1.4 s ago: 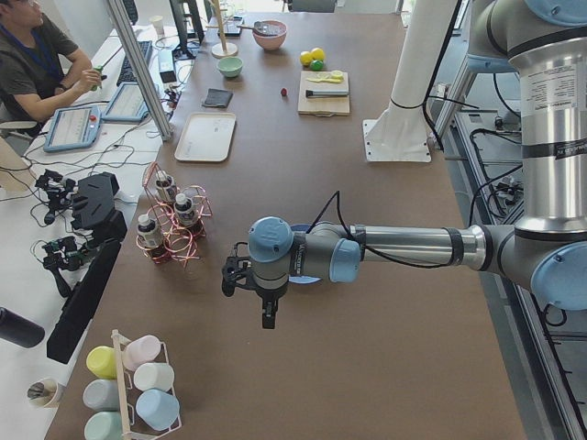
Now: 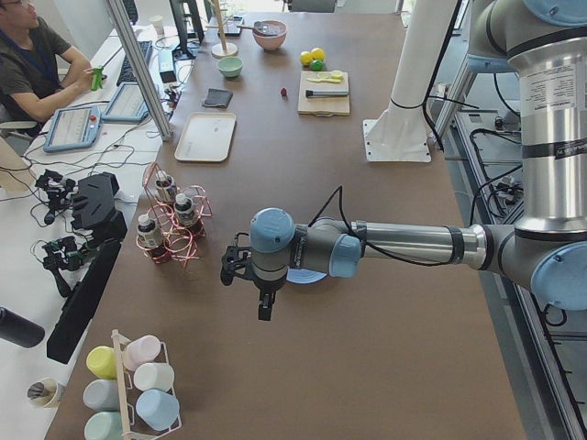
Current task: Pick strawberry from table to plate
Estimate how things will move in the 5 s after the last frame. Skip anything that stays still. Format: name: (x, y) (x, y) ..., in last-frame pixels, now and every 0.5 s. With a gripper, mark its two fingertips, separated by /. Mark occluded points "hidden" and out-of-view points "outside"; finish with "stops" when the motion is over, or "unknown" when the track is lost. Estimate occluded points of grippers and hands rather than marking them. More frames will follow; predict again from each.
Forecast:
blue plate: (303, 253) (303, 253) (303, 253) (303, 253) (303, 253) (303, 253) (303, 253) (303, 253) (301, 250) (300, 242) (295, 196)
robot's left gripper: (266, 314)/(271, 282) (268, 309)/(273, 277) (273, 297)/(277, 267) (279, 290)/(283, 263) (285, 296)/(290, 269) (291, 295)/(294, 271) (292, 291)/(295, 276) (293, 289)/(295, 278) (295, 284)/(295, 283) (295, 268)/(295, 267) (291, 223)/(291, 221)
robot's right gripper: (291, 14)/(287, 8) (292, 14)/(287, 8) (292, 15)/(287, 9) (292, 15)/(287, 10) (292, 16)/(287, 10) (292, 16)/(287, 10) (292, 16)/(287, 10) (292, 16)/(288, 11) (292, 16)/(287, 10) (287, 15)/(282, 10) (282, 25)/(279, 19)

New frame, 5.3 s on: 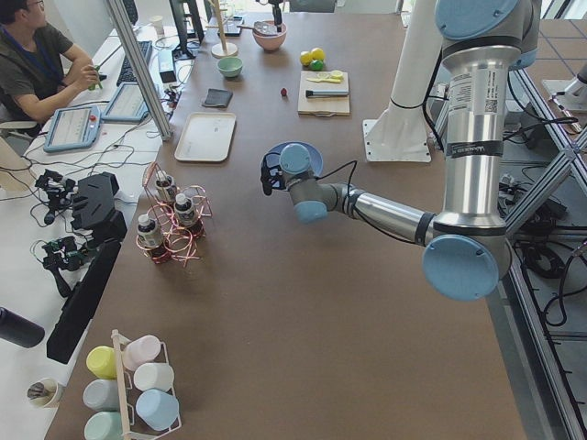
blue plate: (293, 165) (299, 145) (304, 132) stops
red strawberry: (283, 93) (283, 93) (283, 93) (283, 93) (283, 92) (283, 92) (283, 93) (285, 97) (295, 112) (307, 129) (310, 133)
robot's left gripper: (295, 191)/(295, 190) (300, 157)/(300, 156) (310, 150)/(310, 149) (312, 154)/(312, 153) (312, 154)/(312, 152) (313, 157)/(310, 142) (304, 155)/(300, 137) (277, 180)/(276, 161) (262, 213)/(261, 192) stops
robot's right gripper: (280, 36)/(278, 30) (281, 57)/(280, 50) (286, 74)/(284, 66) (288, 89)/(286, 81) (287, 98)/(284, 89) (286, 98)/(285, 94) (280, 93)/(279, 90) (284, 98)/(284, 95) (300, 120)/(299, 117) (308, 133)/(307, 130) (311, 138)/(310, 134)

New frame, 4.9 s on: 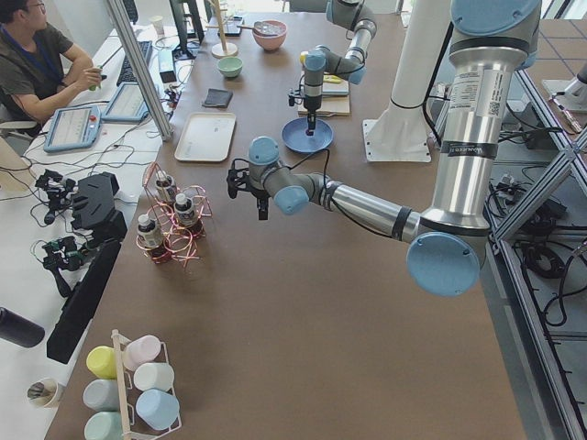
robot's left gripper: (262, 217)/(262, 195) (262, 218)/(262, 195) (262, 218)/(262, 195) (264, 218)/(264, 195) (246, 246)/(250, 221) (244, 282)/(252, 254) (247, 292)/(255, 263) (251, 297)/(259, 268) (255, 301)/(263, 272) stops
robot's right gripper: (310, 137)/(310, 134) (311, 139)/(311, 135) (311, 139)/(311, 133) (296, 119)/(296, 110) (275, 66)/(274, 59) (288, 34)/(285, 27) (295, 22)/(292, 16) (294, 20)/(291, 15) (287, 18)/(285, 12) (289, 14)/(286, 7) (289, 13)/(286, 6)

